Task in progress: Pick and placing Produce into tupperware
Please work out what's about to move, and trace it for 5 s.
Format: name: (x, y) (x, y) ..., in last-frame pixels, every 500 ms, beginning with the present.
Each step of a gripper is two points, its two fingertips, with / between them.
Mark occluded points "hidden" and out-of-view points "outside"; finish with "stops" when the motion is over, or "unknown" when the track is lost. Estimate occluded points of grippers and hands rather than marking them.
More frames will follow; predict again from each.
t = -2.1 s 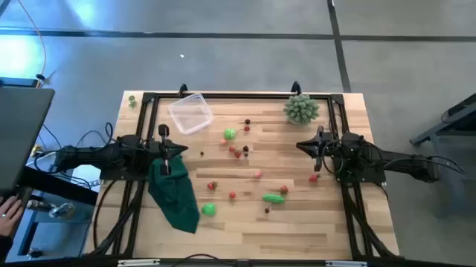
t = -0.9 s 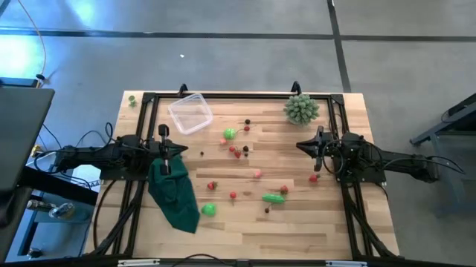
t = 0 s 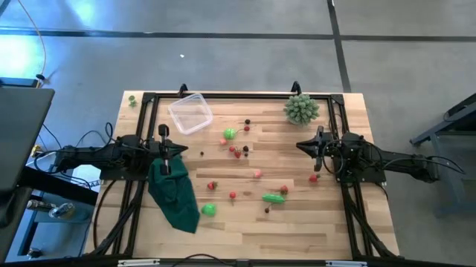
clear plastic container: (190, 113) (190, 113) (190, 113) (190, 113) (190, 113) (190, 114) (192, 115) (201, 123) (209, 134) (217, 145) (225, 156)
round green toy vegetable: (230, 133) (230, 133) (230, 133) (230, 133) (230, 133) (230, 133) (230, 133) (230, 134) (234, 136) (239, 136) (242, 135)
small peach-colored fruit: (223, 141) (223, 141) (223, 141) (223, 141) (223, 141) (223, 141) (223, 141) (224, 142) (230, 146) (238, 146) (244, 144)
robot's left gripper: (188, 149)/(188, 149) (188, 146)/(188, 146) (156, 120)/(156, 120) (165, 106)/(166, 106) (185, 103)/(185, 103) (194, 111)/(194, 111) (207, 121)/(207, 121) (218, 135)/(218, 135) (225, 149)/(225, 149) (234, 164)/(234, 164) (242, 171)/(242, 171)
robot's right gripper: (296, 146)/(296, 144) (296, 146)/(296, 144) (296, 146)/(296, 144) (306, 125)/(306, 124) (314, 115)/(314, 115) (315, 118)/(315, 117) (313, 122)/(313, 121) (312, 122)/(313, 122) (311, 125)/(312, 124) stops

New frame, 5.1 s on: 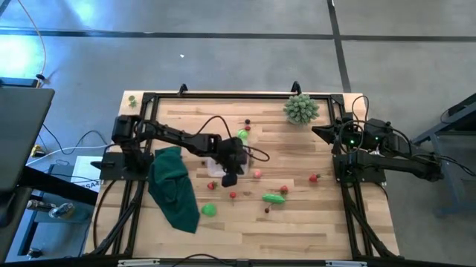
clear plastic container: (227, 158) (233, 166) (235, 168) (238, 167) (240, 167) (243, 166) stops
robot's left gripper: (243, 174)/(243, 175) (249, 182)/(249, 182) (250, 171)/(250, 171) (254, 171)/(254, 171) (256, 164)/(256, 164) (252, 156)/(252, 156) (251, 180)/(251, 180) (250, 185)/(250, 185) (250, 167)/(250, 167) (230, 114)/(230, 114) (205, 104)/(205, 104)

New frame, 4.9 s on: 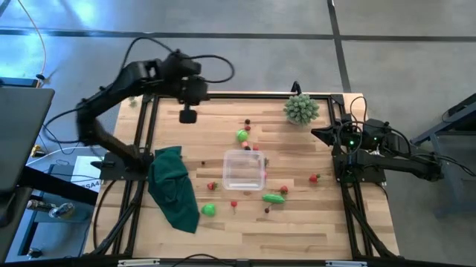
robot's left gripper: (208, 100)/(208, 101) (200, 119)/(200, 120) (197, 124)/(197, 124) (193, 138)/(193, 138) (186, 143)/(186, 143) stops
robot's right gripper: (310, 131)/(310, 131) (310, 130)/(310, 129) (310, 134)/(310, 133) (315, 132)/(315, 131) (317, 136)/(317, 134) (320, 144)/(321, 139) (320, 159)/(323, 155) (313, 172)/(317, 167) (311, 179)/(314, 175) stops

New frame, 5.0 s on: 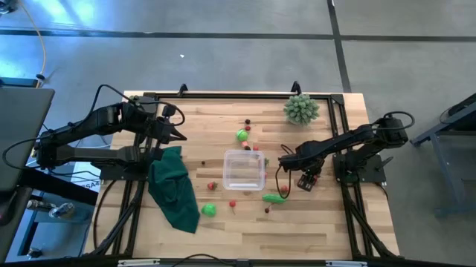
red strawberry: (314, 178) hidden hidden hidden hidden hidden (275, 148) (245, 155) hidden hidden hidden
robot's right gripper: (312, 181)/(316, 172) (314, 184)/(317, 174) (313, 187)/(316, 177) (312, 186)/(314, 179) (311, 185)/(313, 180) (301, 178)/(304, 173) (270, 147)/(272, 141) (244, 160)/(245, 154) (244, 171)/(246, 165) stops

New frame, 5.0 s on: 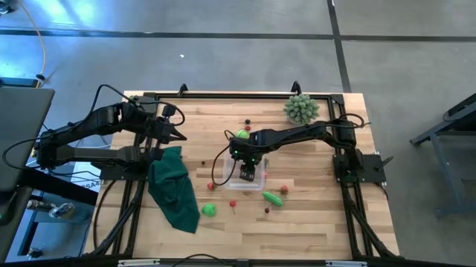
robot's right gripper: (244, 172)/(246, 164) (245, 159)/(247, 150) (270, 168)/(275, 160) (283, 185)/(291, 185) (280, 187)/(289, 187) (278, 188)/(287, 189) (278, 189)/(290, 190) (277, 190)/(289, 191) (278, 190)/(289, 191) (279, 190)/(285, 191) (277, 189)/(284, 189)

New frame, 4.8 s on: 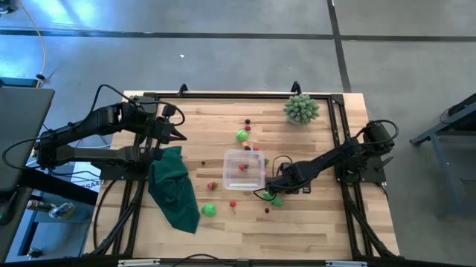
red strawberry: (284, 190) hidden hidden hidden hidden hidden hidden hidden (244, 174) stops
robot's right gripper: (278, 189)/(285, 190) (274, 187)/(281, 187) (262, 173)/(268, 171) (244, 162)/(250, 158) (245, 179)/(249, 175) (245, 178)/(249, 173) (244, 178)/(249, 171) (241, 166)/(247, 158) (269, 191)/(276, 185) (269, 201)/(275, 194) (272, 201)/(278, 194)

